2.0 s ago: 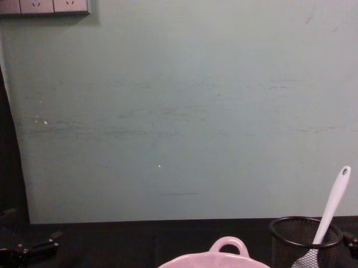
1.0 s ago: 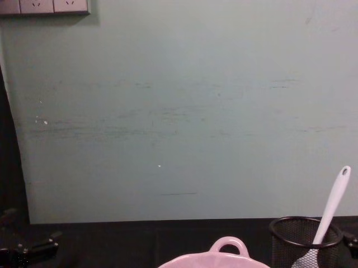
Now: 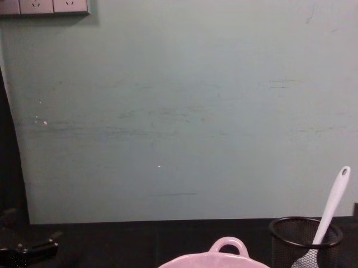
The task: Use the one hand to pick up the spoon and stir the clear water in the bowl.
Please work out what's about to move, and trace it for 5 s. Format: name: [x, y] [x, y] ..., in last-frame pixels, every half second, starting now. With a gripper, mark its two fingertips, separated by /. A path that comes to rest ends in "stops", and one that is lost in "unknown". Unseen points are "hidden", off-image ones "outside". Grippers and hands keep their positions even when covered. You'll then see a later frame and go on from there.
white silicone spatula: [323, 229] [322, 228] [321, 227] [317, 220] [308, 186] [298, 152] [295, 142] [295, 144] [279, 158] [237, 194] [196, 230]
robot's right gripper: outside [316, 184]/[347, 202] [312, 178]/[334, 195] [319, 179]/[328, 185] [315, 147]/[319, 148] [292, 100]/[297, 99] [286, 91]/[291, 90] [287, 92]/[292, 91] [285, 92]/[290, 92] [229, 115]/[234, 114] [187, 177]/[192, 175]

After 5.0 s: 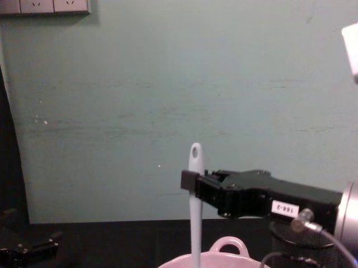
white silicone spatula: [196, 230] [211, 228] [225, 226] [228, 226] [184, 237] [209, 220] [234, 218] [209, 242] [191, 232] [220, 220] [208, 231]
robot's right gripper: [187, 177]/[192, 175] [188, 176]/[193, 174] [231, 167]/[236, 166] [219, 183]/[224, 180] [175, 186]/[180, 183] [206, 172]/[211, 171] [233, 169]/[238, 167] [193, 192]/[198, 188] [177, 182]/[182, 180] [227, 169]/[232, 169] [232, 173]/[237, 171]

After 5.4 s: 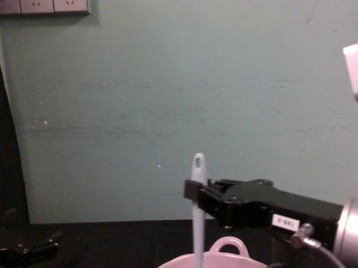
white silicone spatula: [199, 240] [188, 227] [225, 213] [233, 222] [198, 233] [200, 225] [231, 212] [216, 226] [189, 229] [204, 222] [237, 210]
robot's right gripper: [191, 187]/[197, 184] [168, 179]/[173, 177] [223, 167]/[228, 166] [230, 172]/[235, 170] [182, 187]/[187, 184] [179, 180]/[185, 178] [228, 165]/[233, 164] [212, 179]/[217, 177] [180, 179]/[186, 177] [199, 174]/[204, 174] [230, 166]/[236, 165]

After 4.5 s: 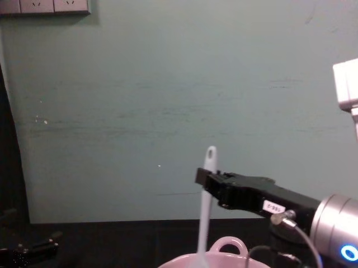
white silicone spatula: [204, 222] [237, 210] [208, 240] [221, 230] [234, 220] [235, 219] [196, 243] [184, 221] [232, 161] [282, 155] [311, 166]
robot's right gripper: [199, 174]/[204, 174] [230, 166]/[236, 165] [195, 185]/[201, 182] [172, 176]/[178, 174] [223, 167]/[228, 167] [230, 169]/[235, 167] [179, 188]/[185, 184] [164, 176]/[170, 173] [236, 95]/[242, 94] [305, 84]/[310, 84] [307, 111]/[312, 111]

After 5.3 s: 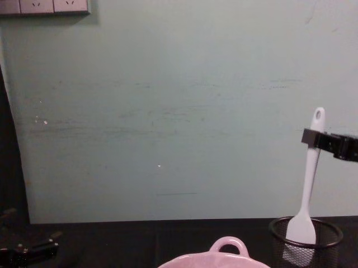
white silicone spatula: [308, 187] [311, 207] [313, 217] [315, 222] [321, 227] [324, 229] stops
robot's right gripper: [307, 134]/[311, 134] [313, 161]/[317, 162] [316, 170]/[321, 171] [317, 175]/[321, 177] [319, 184]/[336, 190] [319, 182]/[351, 193] [357, 198]/outside outside [357, 241]/outside stops

